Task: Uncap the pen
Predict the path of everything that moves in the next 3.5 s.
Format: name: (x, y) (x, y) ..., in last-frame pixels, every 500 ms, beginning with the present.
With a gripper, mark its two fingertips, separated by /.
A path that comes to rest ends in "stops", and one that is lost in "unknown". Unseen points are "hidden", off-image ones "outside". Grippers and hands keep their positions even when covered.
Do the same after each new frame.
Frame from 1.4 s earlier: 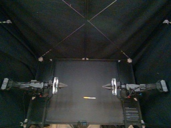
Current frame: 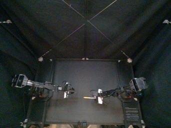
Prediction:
white pen with orange cap: (90, 98) (90, 98) (89, 97) (86, 93) (84, 90) stops
robot's left gripper: (75, 90)/(75, 95) (75, 90)/(75, 95) (78, 89)/(77, 95) (80, 89)/(80, 95) (80, 89)/(80, 94) (80, 88)/(80, 93) stops
robot's right gripper: (96, 102)/(96, 97) (96, 102)/(96, 98) (94, 100)/(94, 98) (91, 94)/(91, 92) (90, 93)/(90, 91) stops

